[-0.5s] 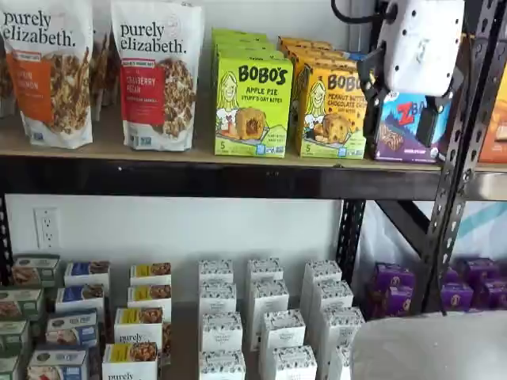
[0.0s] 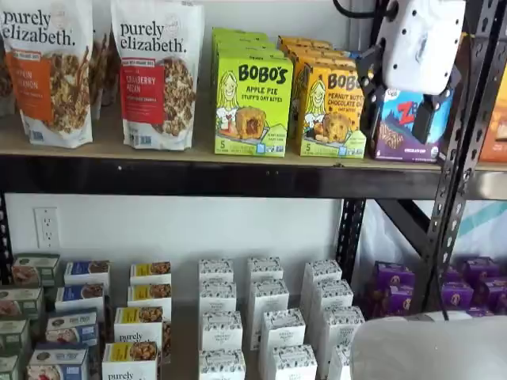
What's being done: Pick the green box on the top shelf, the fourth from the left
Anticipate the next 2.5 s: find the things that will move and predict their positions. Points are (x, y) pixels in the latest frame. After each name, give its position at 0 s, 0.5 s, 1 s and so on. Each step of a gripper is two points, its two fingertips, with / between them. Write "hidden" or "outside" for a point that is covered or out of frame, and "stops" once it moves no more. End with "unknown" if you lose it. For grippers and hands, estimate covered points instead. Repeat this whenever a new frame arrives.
white gripper with black fingers: (365, 135)/(420, 142) (351, 128)/(403, 135) (322, 118)/(373, 125) (293, 105)/(343, 113) (277, 95)/(326, 102) (270, 89)/(318, 96)

